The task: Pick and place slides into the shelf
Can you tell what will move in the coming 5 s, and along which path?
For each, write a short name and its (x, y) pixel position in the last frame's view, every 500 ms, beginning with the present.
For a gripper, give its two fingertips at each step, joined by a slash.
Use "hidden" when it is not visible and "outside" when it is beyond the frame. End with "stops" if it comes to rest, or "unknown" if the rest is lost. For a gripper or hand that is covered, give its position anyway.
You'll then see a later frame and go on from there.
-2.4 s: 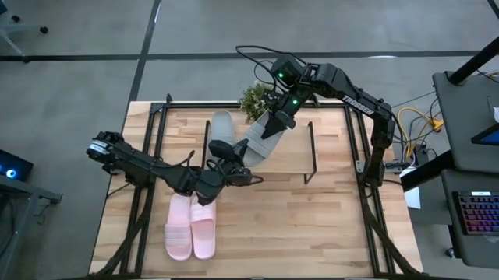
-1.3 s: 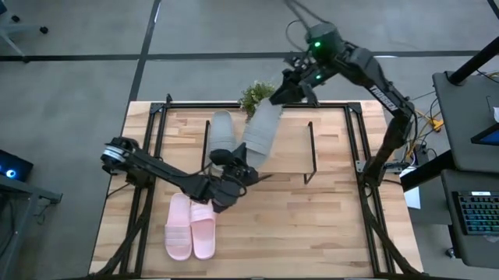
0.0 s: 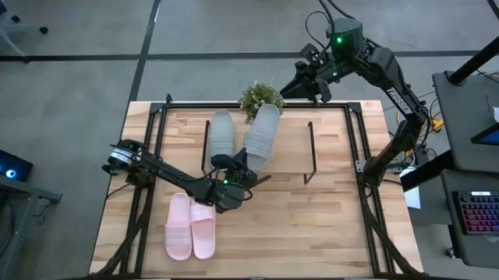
robot's left gripper: (245, 148)/(245, 148) (247, 150)/(247, 150) (249, 150)/(252, 153) (249, 150)/(253, 154) (251, 149)/(255, 153) (249, 147)/(254, 151) (249, 145)/(254, 150) stops
robot's right gripper: (283, 97)/(281, 95) (283, 97)/(281, 95) (283, 97)/(281, 95) (283, 97)/(281, 95) (283, 97)/(281, 95) (290, 112)/(288, 110) (290, 134)/(287, 130) (278, 137)/(275, 130) (273, 137)/(270, 129) (273, 139)/(271, 131) (272, 142)/(270, 134)

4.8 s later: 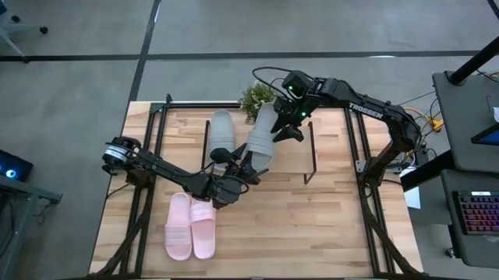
grey slide sandal: (263, 137) (263, 137) (262, 136) (261, 135) (255, 139) (252, 140) stops
robot's left gripper: (246, 143)/(251, 148) (246, 143)/(251, 148) (246, 144)/(251, 149) (244, 155)/(249, 160) (218, 144)/(226, 150) (209, 143)/(216, 150) stops
robot's right gripper: (273, 141)/(271, 133) (271, 143)/(270, 139) (270, 139)/(270, 139) (269, 140)/(269, 139) (264, 143)/(263, 143) (261, 145)/(260, 145) (260, 141)/(260, 141) (262, 143)/(262, 143) (257, 143)/(257, 142) (257, 143)/(254, 139) (255, 139)/(251, 132)

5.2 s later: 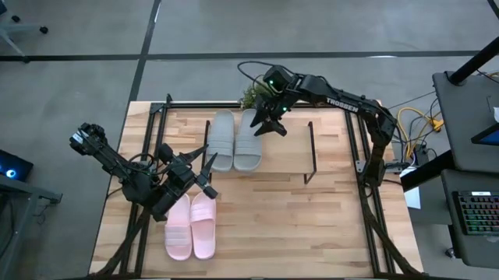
robot's left gripper: (209, 145)/(216, 151) (207, 141)/(214, 148) (191, 138)/(192, 147) (186, 156)/(184, 166) (191, 159)/(191, 167) (190, 152)/(191, 160) (191, 154)/(192, 157) (188, 184)/(188, 188) (176, 211)/(173, 216) (170, 220)/(168, 225) (181, 214)/(180, 219)
robot's right gripper: (254, 135)/(251, 128) (253, 116)/(251, 107) (273, 112)/(273, 108) (282, 138)/(283, 134) (280, 161)/(281, 158) (291, 150)/(292, 148) (308, 140)/(308, 140) stops

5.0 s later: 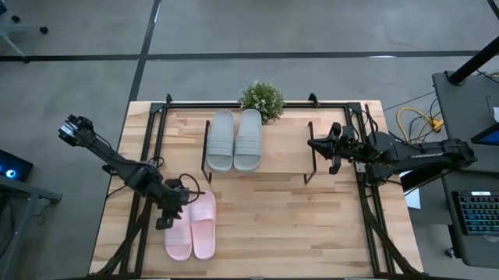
pink slide sandal: (203, 225) (203, 225) (203, 225) (203, 225) (203, 225) (203, 225) (203, 225) (205, 225) (207, 226) (209, 226) (218, 230)
robot's left gripper: (181, 214)/(180, 219) (196, 208)/(196, 214) (201, 209)/(202, 215) (200, 220)/(201, 222) (201, 224)/(202, 228) (202, 219)/(204, 230) (202, 219)/(203, 226) (202, 214)/(203, 220) (202, 211)/(203, 216) (205, 217)/(205, 217) (213, 223)/(213, 223)

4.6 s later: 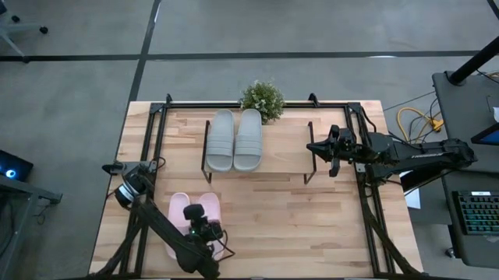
pink slide sandal: (210, 226) (220, 231) (234, 225) (252, 212) (274, 191) (277, 159) (276, 139) (276, 135) (275, 136) (276, 139) (276, 141)
robot's left gripper: (206, 218)/(206, 218) (215, 222)/(215, 222) (231, 212)/(231, 212) (250, 207)/(250, 207) (270, 181)/(270, 181) (275, 145)/(275, 145) (273, 122)/(273, 122) (271, 124)/(271, 124) (273, 123)/(273, 123) (272, 127)/(272, 127) (275, 128)/(276, 129)
robot's right gripper: (306, 146)/(306, 146) (309, 145)/(309, 145) (315, 142)/(315, 142) (315, 143)/(315, 143) (318, 141)/(318, 140) (332, 132)/(332, 132) stops

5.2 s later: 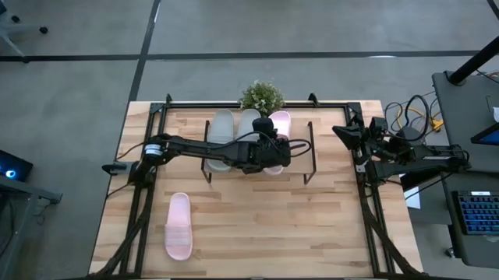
robot's left gripper: (275, 128)/(276, 129) (276, 129)/(276, 130) (278, 129)/(279, 137) (278, 125)/(280, 139) (276, 132)/(281, 147) (251, 146)/(252, 158) (208, 174)/(206, 183) (181, 188)/(177, 196) (168, 203)/(164, 215) (170, 209)/(168, 220) (177, 215)/(174, 227)
robot's right gripper: (332, 128)/(332, 128) (331, 129)/(331, 129) (331, 129)/(331, 129) (331, 129)/(331, 129) (328, 131)/(328, 131) (325, 135)/(325, 135) (324, 135)/(324, 135) (310, 140)/(310, 133) (311, 143)/(310, 134) (316, 141)/(314, 132) (316, 141)/(314, 132)

